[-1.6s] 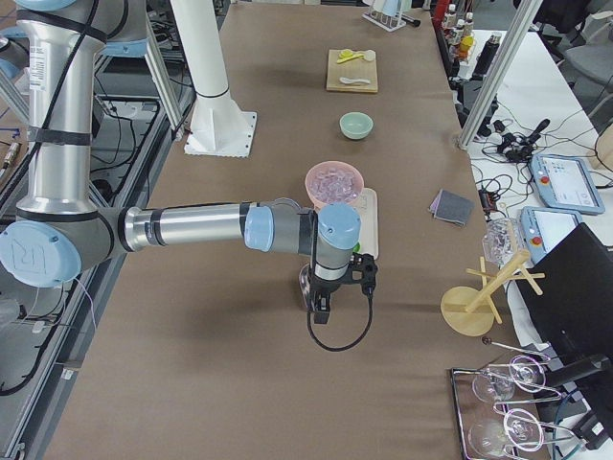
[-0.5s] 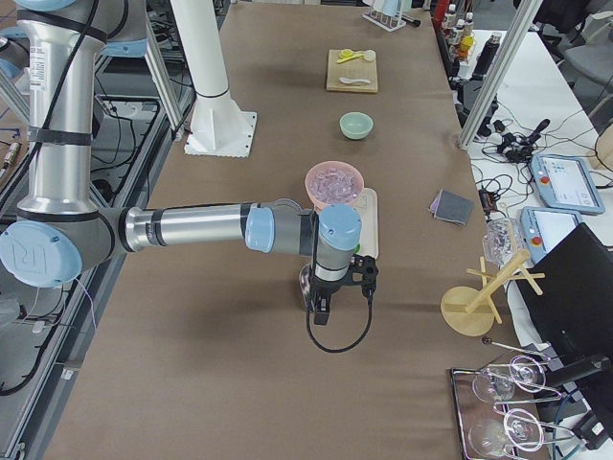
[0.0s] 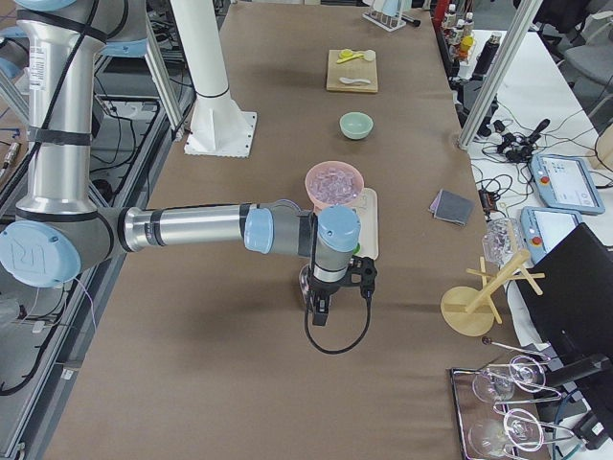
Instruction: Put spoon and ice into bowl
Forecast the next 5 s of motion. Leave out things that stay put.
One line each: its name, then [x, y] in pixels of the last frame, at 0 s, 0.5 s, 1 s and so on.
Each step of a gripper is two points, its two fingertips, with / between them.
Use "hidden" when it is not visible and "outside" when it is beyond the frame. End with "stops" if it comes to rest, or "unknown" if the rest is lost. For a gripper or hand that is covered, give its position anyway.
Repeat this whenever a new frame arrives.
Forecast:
robot's left gripper: outside outside outside outside outside [374, 15]/[374, 25] [373, 40]/[374, 49] [368, 64]/[369, 74] [363, 71]/[363, 81] [361, 76]/[361, 82] [360, 77]/[360, 80]
robot's right gripper: [319, 286]/[317, 319] [320, 285]/[318, 318] [321, 283]/[320, 316] [339, 261]/[344, 293] [356, 232]/[366, 261] [362, 209]/[372, 237] [367, 187]/[375, 213] [372, 171]/[378, 195] [373, 163]/[378, 187] stops

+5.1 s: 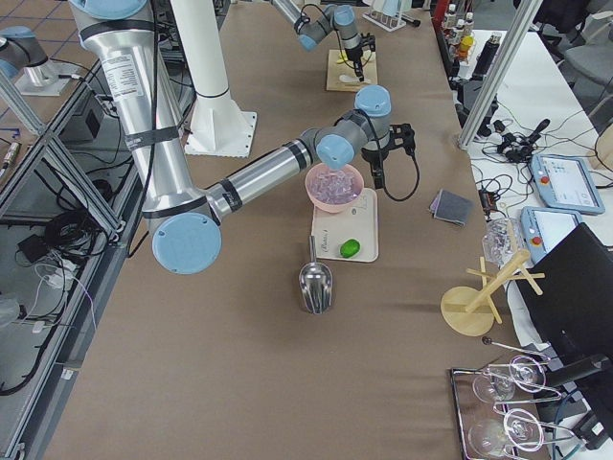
white spoon: [354, 80] [358, 76] [361, 71] stops
robot's left gripper: [360, 78]/[360, 80] [358, 77]/[358, 78] [365, 68]/[365, 69] [370, 67]/[370, 68] stops
robot's right gripper: [373, 163]/[378, 187] [375, 160]/[380, 184] [374, 152]/[378, 175] [358, 155]/[365, 176] [338, 162]/[352, 179] [331, 159]/[345, 173] [330, 165]/[342, 178] [331, 168]/[341, 178] [334, 170]/[341, 178] stops

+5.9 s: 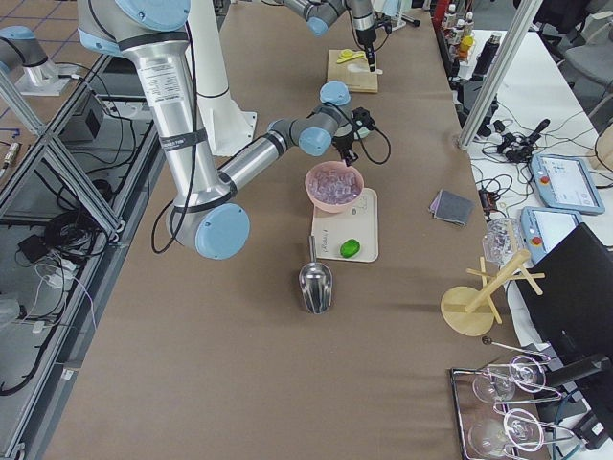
white spoon: [364, 70] [366, 83] [369, 95] [370, 107] [367, 116] [364, 124] stops
clear ice cube: [350, 164] [356, 152] [362, 139] [366, 129] [365, 122] [364, 116] [363, 113] [361, 112] [358, 111] [357, 114] [356, 120]
robot's left gripper: [371, 69]/[371, 70] [373, 85]/[373, 85] [377, 98]/[377, 99] [374, 107]/[375, 108] [369, 107]/[371, 113] [381, 76]/[383, 84] [394, 34]/[393, 42] [396, 17]/[393, 25] [396, 18]/[393, 26] [393, 17]/[390, 25] [388, 11]/[385, 21]
robot's right gripper: [345, 159]/[349, 165] [355, 140]/[358, 146] [361, 129]/[364, 135] [362, 124]/[365, 130] [360, 120]/[363, 126] [361, 111]/[363, 117] [358, 108]/[360, 114] [352, 110]/[354, 115] [353, 98]/[357, 112] [354, 94]/[358, 113] [354, 142]/[362, 161]

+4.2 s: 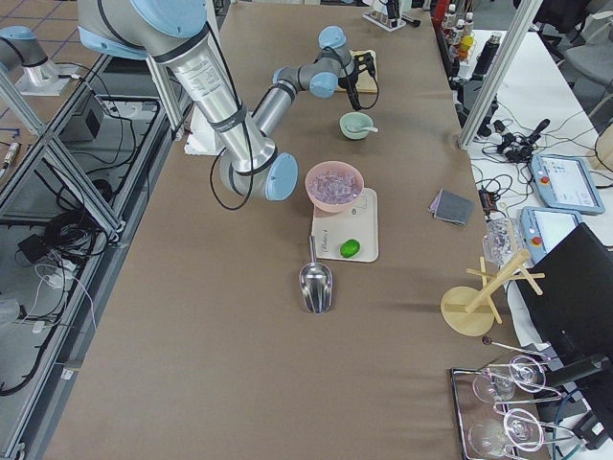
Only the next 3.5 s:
clear ice cube: [357, 110] [357, 117] [356, 124] [355, 128] stops
robot's left gripper: [395, 18]/[393, 26] [391, 15]/[389, 24] [381, 1]/[378, 12] outside outside stops
robot's right gripper: [353, 92]/[358, 110] [355, 110]/[359, 129] [350, 181]/[361, 202] [327, 252]/[334, 282] [312, 281]/[317, 312] [313, 300]/[318, 332] [316, 305]/[321, 338] [318, 306]/[322, 339]

